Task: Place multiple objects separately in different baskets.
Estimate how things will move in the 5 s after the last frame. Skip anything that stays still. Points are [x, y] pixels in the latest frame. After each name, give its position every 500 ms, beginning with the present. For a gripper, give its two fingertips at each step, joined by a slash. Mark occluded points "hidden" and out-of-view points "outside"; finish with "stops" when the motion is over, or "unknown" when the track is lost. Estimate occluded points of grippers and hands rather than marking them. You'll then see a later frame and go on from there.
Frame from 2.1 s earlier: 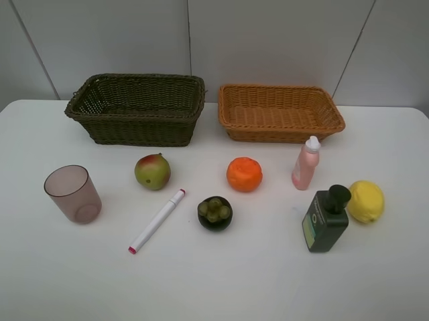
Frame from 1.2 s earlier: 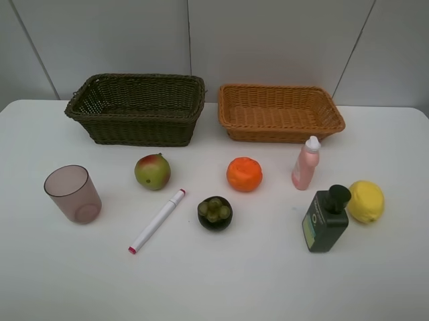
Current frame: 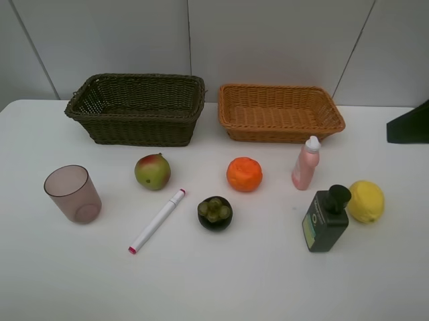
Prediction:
dark green bottle: [326, 219] [326, 219] [326, 219] [326, 219] [326, 219] [326, 219] [326, 220] [327, 224] [331, 229] [319, 163] [282, 64]
black robot gripper: [387, 142]/[428, 148] [346, 177]/[406, 183] [337, 179]/[395, 187] [313, 184]/[369, 189] [302, 199]/[356, 204] [297, 213]/[351, 217] [304, 223]/[342, 225] [315, 228]/[333, 230] [319, 231]/[337, 233] [310, 164]/[328, 166] [272, 62]/[290, 64]

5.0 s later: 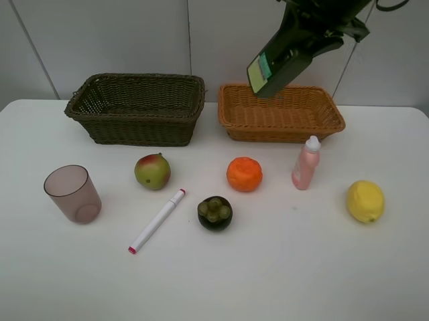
dark green bottle: [282, 64] [206, 59] [181, 70] [171, 79] [171, 86] [171, 94] [176, 109] stops
black robot gripper: [272, 62]/[290, 64] [196, 57]/[212, 59] [171, 71]/[186, 74] [161, 80]/[175, 84] [159, 85]/[174, 89] [157, 90]/[174, 94] [147, 87]/[184, 94] [160, 70]/[199, 74] [188, 46]/[229, 43] [228, 52]/[267, 40] [259, 101]/[298, 85]

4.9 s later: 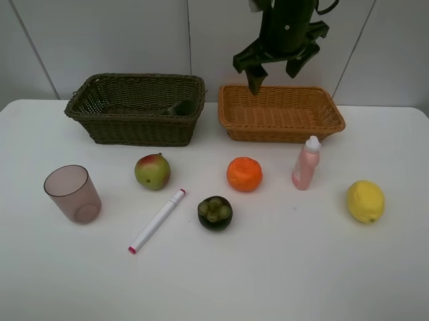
pink bottle with white cap: [306, 165] [306, 165] [306, 165] [306, 165] [306, 165] [305, 165] [308, 160] [310, 154] [283, 117] [241, 82] [178, 76]
black robot gripper: [255, 94]/[292, 78] [273, 122]/[317, 107] [292, 150]/[343, 137] [288, 164]/[337, 156] [287, 171]/[330, 165] [297, 168]/[316, 167] [299, 163]/[318, 161] [302, 157]/[320, 156] [275, 118]/[295, 117] [233, 82]/[254, 82] [170, 76]/[191, 75]

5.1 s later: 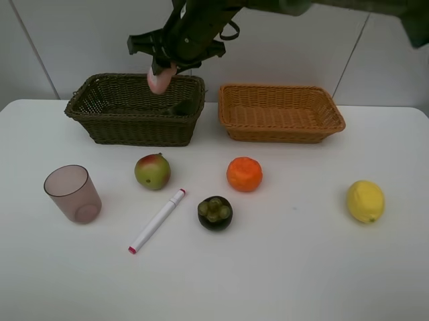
pink bottle with white cap: [163, 75] [156, 85] [150, 96] [145, 109] [141, 117] stops
black robot gripper: [156, 75]/[176, 73] [149, 85]/[170, 82] [146, 89]/[172, 86] [145, 89]/[180, 85] [160, 93]/[202, 87] [209, 103]/[253, 95] [257, 112]/[303, 104] [301, 141]/[350, 135] [336, 185]/[390, 187] [335, 200]/[388, 206] [337, 203]/[381, 209]

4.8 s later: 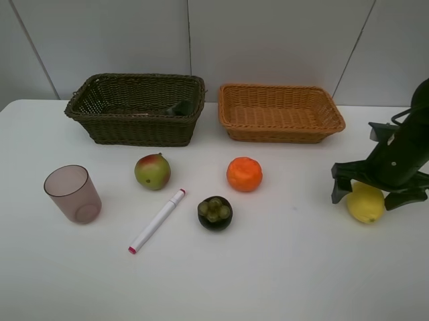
yellow lemon: [365, 201] [357, 202] [361, 200] [356, 191] [345, 149] [340, 101] [328, 100] [321, 101] [316, 100] [313, 106] [316, 117]
black robot gripper: [334, 203]/[387, 210] [340, 203]/[376, 209] [343, 201]/[379, 208] [338, 192]/[373, 199] [329, 150]/[362, 156] [324, 103]/[357, 106] [315, 101]/[343, 103] [309, 101]/[336, 104] [304, 99]/[336, 104] [294, 96]/[333, 102] [285, 91]/[326, 95]

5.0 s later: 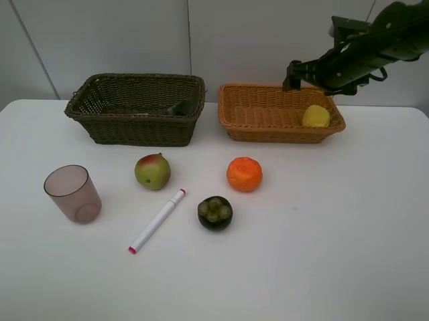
orange tangerine: [244, 174] [244, 174] [244, 174] [244, 174] [244, 174] [244, 174] [245, 175] [247, 174] [252, 171] [272, 126] [291, 84]
black robot gripper: [284, 90]/[326, 95] [267, 102]/[312, 106] [233, 133]/[279, 133] [225, 162]/[271, 161] [224, 170]/[268, 169] [224, 177]/[265, 176] [225, 181]/[263, 179] [227, 180]/[265, 179] [231, 177]/[269, 177] [251, 131]/[290, 130] [270, 89]/[310, 89]

